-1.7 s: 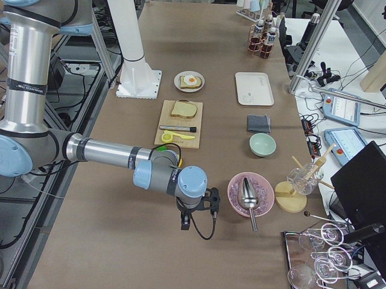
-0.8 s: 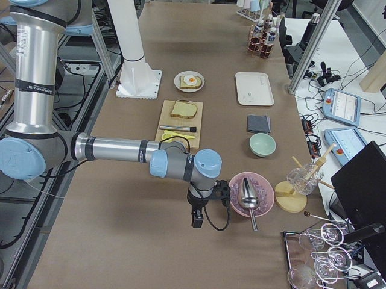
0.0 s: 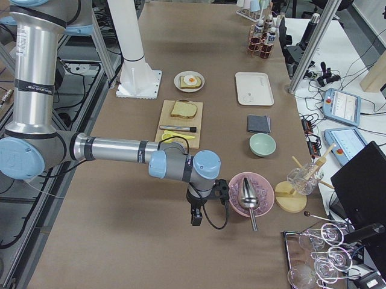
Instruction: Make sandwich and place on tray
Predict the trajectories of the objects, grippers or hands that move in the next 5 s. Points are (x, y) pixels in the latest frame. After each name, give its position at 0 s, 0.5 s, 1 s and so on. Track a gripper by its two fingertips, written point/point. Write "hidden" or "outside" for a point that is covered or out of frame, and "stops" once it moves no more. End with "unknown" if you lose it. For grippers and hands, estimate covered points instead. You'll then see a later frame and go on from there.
robot's left gripper: outside outside outside outside outside outside (228, 4)/(224, 8) (224, 27)/(222, 30) (218, 41)/(216, 44) (216, 46)/(215, 49) (216, 47)/(214, 50)
robot's right gripper: (192, 201)/(194, 222) (191, 201)/(193, 222) (191, 200)/(193, 221) (196, 193)/(199, 214) (208, 177)/(214, 197) (217, 168)/(226, 186) (218, 154)/(223, 172) (215, 134)/(215, 150) (205, 118)/(204, 132) (191, 110)/(188, 123) (184, 111)/(179, 123)

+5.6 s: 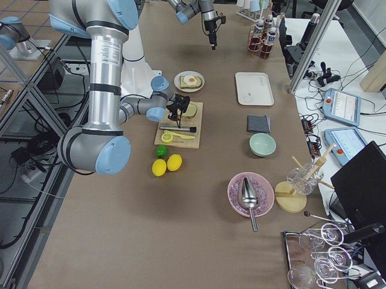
plain bread slice: (184, 110) (184, 110) (186, 106) (189, 99) (192, 92) (192, 85) (192, 78) (191, 76) stops
robot's left gripper: (215, 48)/(214, 51) (215, 48)/(213, 51) (215, 47)/(213, 51) (214, 45)/(212, 48) (214, 44)/(212, 46) (215, 42)/(213, 45) (216, 37)/(214, 41) (217, 33)/(215, 37) stops
robot's right gripper: (181, 111)/(178, 120) (179, 112)/(176, 118) (177, 111)/(177, 112) (182, 103)/(182, 104) (187, 91)/(187, 92) (189, 85)/(188, 86) (188, 79)/(188, 79) (185, 75)/(185, 76) (184, 76)/(184, 77) stops

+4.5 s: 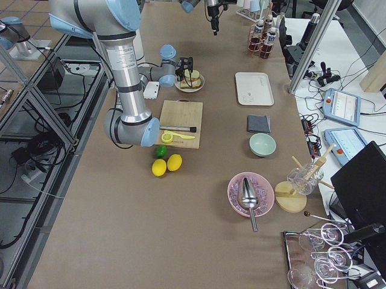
robot's left gripper: (217, 33)/(215, 37) (217, 33)/(215, 37) (217, 33)/(215, 37) (217, 33)/(215, 36) (217, 33)/(215, 36) (211, 40)/(210, 43) (204, 48)/(203, 50) (200, 52)/(199, 55) (195, 59)/(194, 62) (190, 69)/(189, 72) (190, 73)/(190, 74)
robot's right gripper: (183, 77)/(183, 78) (182, 77)/(182, 78) (185, 79)/(185, 79) (184, 80)/(184, 81) (186, 74)/(186, 84) (201, 84)/(200, 97) (217, 113)/(218, 127) (217, 157)/(222, 175) (203, 182)/(209, 203) (201, 184)/(207, 206) (201, 185)/(206, 207)

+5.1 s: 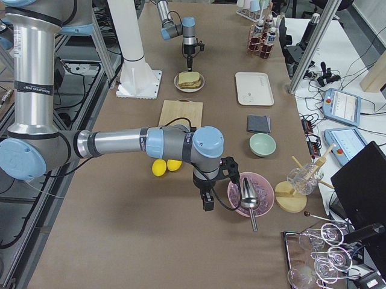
plain bread slice: (189, 77) (194, 76) (198, 74) (218, 73) (239, 72) (253, 74) (255, 78) (256, 82) (255, 84) stops
round white plate: (189, 82) (194, 80) (198, 78) (218, 77) (239, 76) (253, 77) (256, 81) (257, 86) (257, 87) stops
bread slice with fried egg: (190, 82) (194, 80) (199, 78) (218, 77) (240, 76) (254, 78) (256, 81) (257, 85) (257, 87) stops
robot's left gripper: (190, 73)/(190, 75) (191, 76)/(191, 76) (198, 71)/(198, 72) (214, 64)/(214, 64) (235, 67)/(235, 67) (252, 70)/(252, 70) (254, 73)/(254, 74) (253, 76)/(253, 76) (253, 70)/(256, 74) (245, 58)/(247, 61) (225, 36)/(227, 38)
robot's right gripper: (201, 186)/(206, 208) (201, 187)/(206, 209) (200, 189)/(206, 210) (199, 189)/(205, 212) (200, 189)/(205, 212) (202, 188)/(207, 211) (203, 189)/(208, 211) (201, 191)/(206, 213) (200, 192)/(204, 214) (199, 192)/(204, 214) (197, 194)/(203, 217)

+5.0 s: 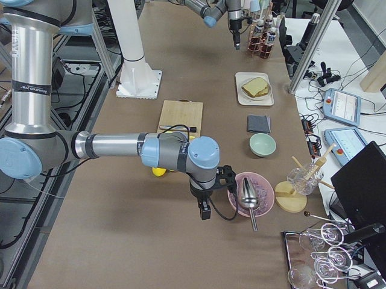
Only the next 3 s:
robot's left gripper: (226, 37)/(227, 39) (220, 14)/(219, 17) outside/(216, 2) outside outside stops
robot's right gripper: (197, 194)/(203, 217) (196, 195)/(201, 217) (196, 195)/(201, 217) (195, 197)/(200, 219) (195, 197)/(200, 220) (194, 199)/(199, 221) (192, 199)/(197, 222)

